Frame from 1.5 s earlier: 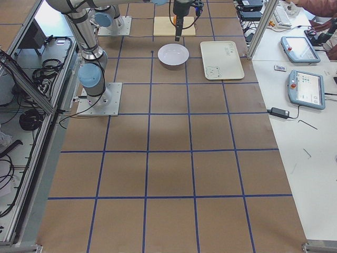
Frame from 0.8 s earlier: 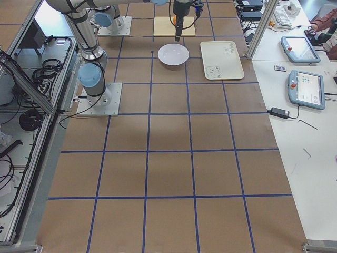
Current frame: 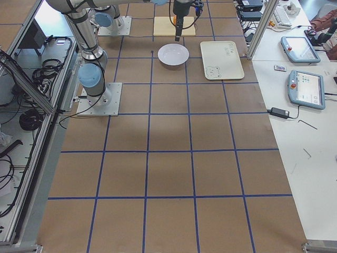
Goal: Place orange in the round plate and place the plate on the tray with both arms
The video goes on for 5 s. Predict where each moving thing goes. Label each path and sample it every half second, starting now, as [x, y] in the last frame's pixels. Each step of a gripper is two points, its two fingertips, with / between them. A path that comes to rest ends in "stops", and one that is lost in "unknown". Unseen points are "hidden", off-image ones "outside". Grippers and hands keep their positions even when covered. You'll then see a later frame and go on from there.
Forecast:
orange: [177, 21] [177, 21] [177, 21] [177, 21] [177, 21] [176, 27] [175, 34] [174, 41] [170, 51] stops
robot's left gripper: outside outside outside [176, 10]/[177, 16] [175, 18]/[176, 24] [176, 21]/[177, 25] [179, 25]/[179, 30] [173, 39]/[174, 43] [167, 49]/[169, 54] [174, 40]/[177, 45] [171, 12]/[173, 17]
robot's right gripper: [178, 31]/[177, 41] [178, 31]/[177, 41] [178, 31]/[177, 41] [178, 31]/[177, 41] [178, 31]/[177, 41] [177, 31]/[177, 41] [178, 31]/[177, 41] [178, 32]/[177, 42] [178, 31]/[177, 41] [179, 38]/[178, 48] [183, 49]/[182, 60]

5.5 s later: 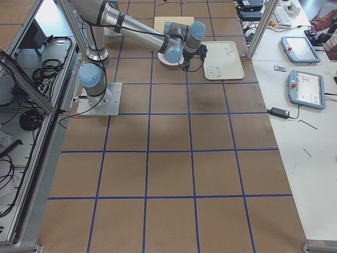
white round plate: [173, 54] [173, 54] [173, 54] [173, 54] [173, 54] [173, 54] [174, 53] [176, 52] [182, 51] [191, 49] [200, 51]
robot's left gripper: outside/[165, 1] outside stops
robot's right gripper: [184, 58]/[183, 71] [182, 60]/[181, 72] [179, 59]/[180, 71] [177, 57]/[178, 67] [176, 59]/[177, 68] [177, 62]/[177, 65] [178, 62]/[178, 64] [182, 61]/[182, 62] [186, 57]/[186, 58] [195, 55]/[195, 56] [206, 59]/[206, 59]

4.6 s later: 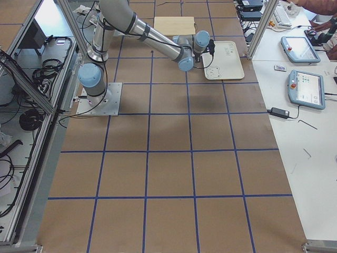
white round plate: [192, 49] [201, 51] [210, 54] [216, 56] [220, 56] stops
robot's right gripper: [196, 56]/[196, 57] [207, 59]/[207, 60] [214, 61]/[214, 62] [220, 62]/[220, 63] [224, 63]/[224, 65] [225, 56]/[225, 66] [217, 47]/[217, 60] [198, 45]/[198, 57] [180, 42]/[180, 53] [178, 37]/[177, 47] [177, 34]/[177, 44]

